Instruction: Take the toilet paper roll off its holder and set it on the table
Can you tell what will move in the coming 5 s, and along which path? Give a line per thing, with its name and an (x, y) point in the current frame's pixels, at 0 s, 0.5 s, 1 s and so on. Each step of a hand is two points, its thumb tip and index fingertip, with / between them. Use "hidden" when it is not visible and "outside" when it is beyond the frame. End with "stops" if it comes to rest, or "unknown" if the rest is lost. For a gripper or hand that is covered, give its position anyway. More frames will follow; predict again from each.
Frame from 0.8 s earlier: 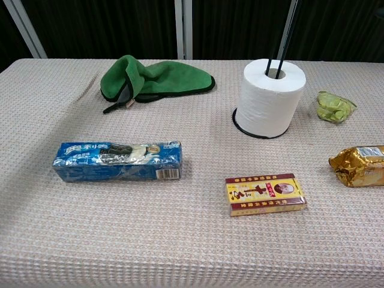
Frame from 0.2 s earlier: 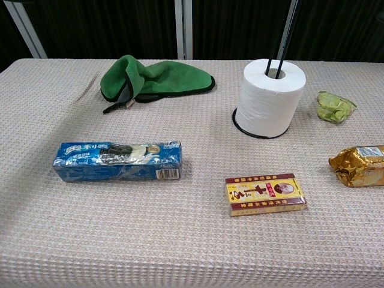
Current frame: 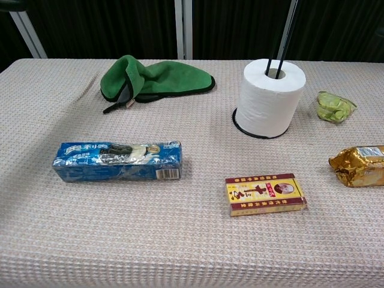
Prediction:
white toilet paper roll: (270, 98) (270, 98) (270, 98) (270, 97) (268, 72) (268, 40) hidden (359, 59) (336, 85) (321, 109) (321, 116)
black wire roll holder: (269, 84) (269, 84) (269, 84) (269, 84) (264, 82) (253, 82) (246, 82) stops
right robot hand: outside (347, 89)/(343, 22) (308, 98)/(305, 42) (276, 101)/(275, 58) (276, 65)/(278, 35) (279, 34)/(284, 0) outside outside (333, 104)/(326, 63) (339, 108)/(334, 56) (346, 112)/(343, 48)

